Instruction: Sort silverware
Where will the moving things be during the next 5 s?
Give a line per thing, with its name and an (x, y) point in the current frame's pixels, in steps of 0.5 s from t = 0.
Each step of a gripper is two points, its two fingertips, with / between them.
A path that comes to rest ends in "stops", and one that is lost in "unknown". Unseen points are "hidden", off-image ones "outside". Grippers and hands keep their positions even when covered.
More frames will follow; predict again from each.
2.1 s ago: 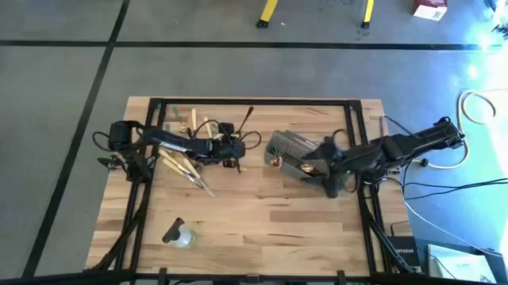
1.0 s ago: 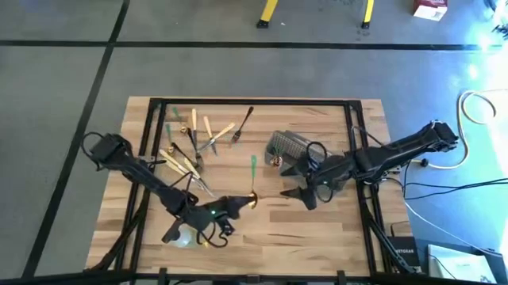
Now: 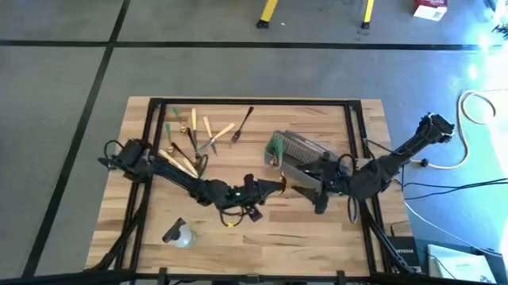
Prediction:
green-handled gold spoon: (282, 165) (282, 161) (282, 157) (282, 157) (281, 157) (285, 154) (289, 149) (297, 142) (294, 157) (302, 171) (302, 162)
left gripper: (284, 184)/(284, 187) (287, 177)/(288, 180) (289, 171)/(290, 174) (288, 171)/(289, 174) (287, 171)/(288, 174) (286, 170)/(288, 173) (281, 174)/(285, 180) (266, 174)/(271, 184) (249, 172)/(253, 183) stops
right gripper: (297, 167)/(291, 187) (295, 168)/(290, 182) (293, 169)/(288, 178) (292, 169)/(288, 176) (290, 169)/(287, 173) (294, 163)/(292, 167) (303, 152)/(301, 155) (313, 142)/(311, 145) (310, 155)/(308, 158) (309, 170)/(307, 173) (312, 161)/(311, 164)

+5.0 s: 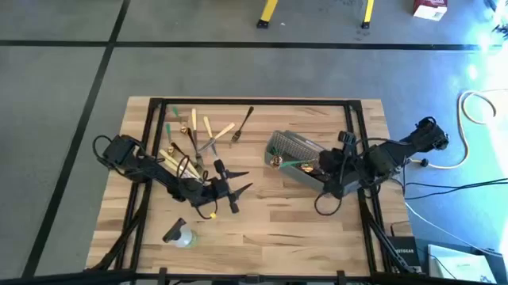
left gripper: (249, 172)/(253, 183) (249, 174)/(253, 185) (249, 176)/(253, 187) (249, 177)/(253, 188) (250, 177)/(253, 188) (250, 178)/(253, 189) (250, 179)/(253, 190) (243, 166)/(248, 176) (230, 162)/(233, 171) (211, 165)/(208, 172) (199, 167)/(191, 174)
right gripper: (312, 161)/(311, 164) (309, 163)/(308, 166) (306, 165)/(306, 168) (300, 162)/(299, 165) (295, 161)/(294, 165) (292, 158)/(290, 164) (291, 158)/(287, 168) (283, 154)/(282, 167) (290, 184)/(289, 195) (287, 204)/(286, 213) (284, 208)/(284, 217)

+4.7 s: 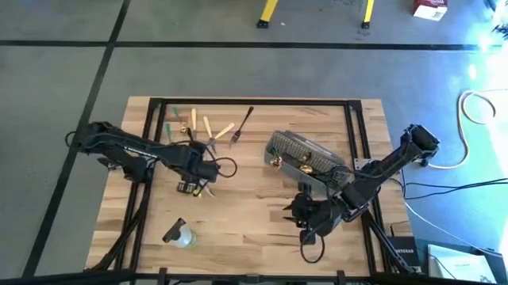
cream-handled knife: (199, 177) (199, 177) (199, 177) (200, 177) (205, 178) (212, 182) (213, 183) (214, 184) (214, 184) (215, 186) (218, 187)
left gripper: (202, 168)/(195, 174) (197, 167)/(190, 174) (196, 168)/(189, 173) (195, 170)/(191, 174) (199, 172)/(196, 175) (205, 175)/(202, 178) (208, 177)/(204, 181) (210, 179)/(206, 183) (212, 181)/(209, 185) (216, 185)/(214, 187) (221, 188)/(219, 189)
right gripper: (283, 209)/(283, 218) (284, 207)/(284, 216) (283, 206)/(283, 215) (283, 206)/(284, 215) (288, 209)/(289, 218) (296, 209)/(297, 218) (299, 208)/(299, 217) (298, 206)/(297, 215) (295, 203)/(295, 211) stops

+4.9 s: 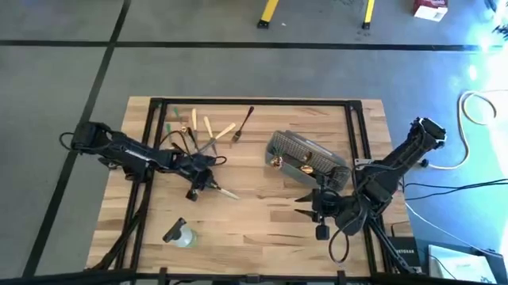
cream-handled knife: (217, 187) (227, 187) (237, 186) (258, 181) (271, 182) (267, 187) (266, 189) stops
left gripper: (220, 188)/(217, 189) (231, 188)/(229, 189) (243, 187)/(242, 189) (262, 180)/(261, 182) (269, 179)/(267, 182) (268, 186)/(264, 189) (268, 190)/(265, 193) stops
right gripper: (294, 201)/(294, 210) (301, 204)/(301, 213) (310, 206)/(310, 215) (323, 204)/(323, 213) (316, 197)/(315, 204) (290, 178)/(290, 184) (267, 160)/(265, 172) (255, 162)/(254, 175) (253, 164)/(252, 176) (251, 169)/(252, 181) (250, 174)/(252, 186)

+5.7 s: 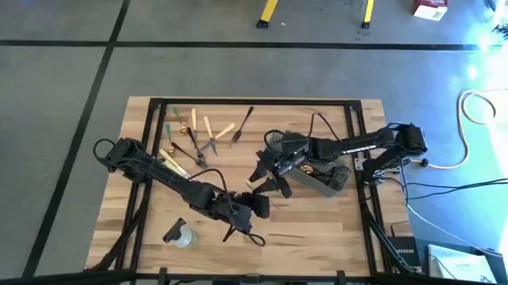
cream-handled knife: (261, 195) (263, 196) (264, 197) (265, 198) (267, 199) (273, 187) (300, 179) (330, 172) (337, 170) (343, 168) (341, 166)
left gripper: (266, 198)/(263, 201) (267, 199)/(264, 202) (267, 199)/(264, 202) (265, 198)/(267, 203) (258, 201)/(266, 207) (248, 200)/(258, 207) (250, 192)/(254, 201) (254, 185)/(253, 195) (251, 181)/(251, 191) (245, 177)/(247, 186) (244, 173)/(245, 181)
right gripper: (248, 180)/(252, 192) (248, 184)/(253, 194) (249, 187)/(252, 192) (250, 188)/(253, 193) (252, 189)/(254, 194) (262, 181)/(264, 187) (293, 171)/(293, 178) (324, 162)/(323, 169) (332, 161)/(330, 167) (339, 159)/(337, 165) (338, 156)/(335, 162)

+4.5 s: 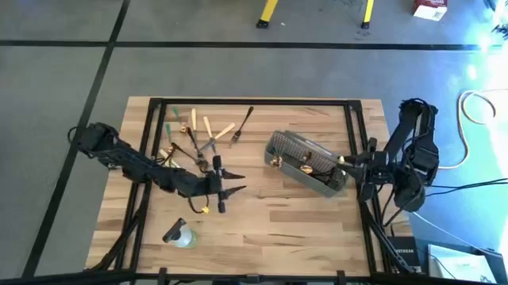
cream-handled knife: (343, 168) (341, 166) (341, 168) (339, 170) (337, 171) (336, 173) (334, 176) (333, 180) (336, 184) stops
left gripper: (245, 177)/(247, 186) (244, 173)/(245, 181) (244, 174)/(245, 182) (244, 174)/(245, 183) (244, 174)/(245, 183) (244, 174)/(245, 184) (244, 174)/(245, 184) (244, 174)/(245, 184) (244, 174)/(245, 184) (243, 172)/(244, 181) (234, 167)/(230, 173)
right gripper: (339, 159)/(337, 165) (338, 156)/(335, 162) (338, 158)/(334, 163) (335, 161)/(332, 168) (334, 164)/(331, 171) (333, 166)/(330, 174) (332, 170)/(329, 179) (332, 175)/(330, 184) (337, 180)/(337, 187) (334, 173)/(339, 187) (335, 175)/(337, 190)

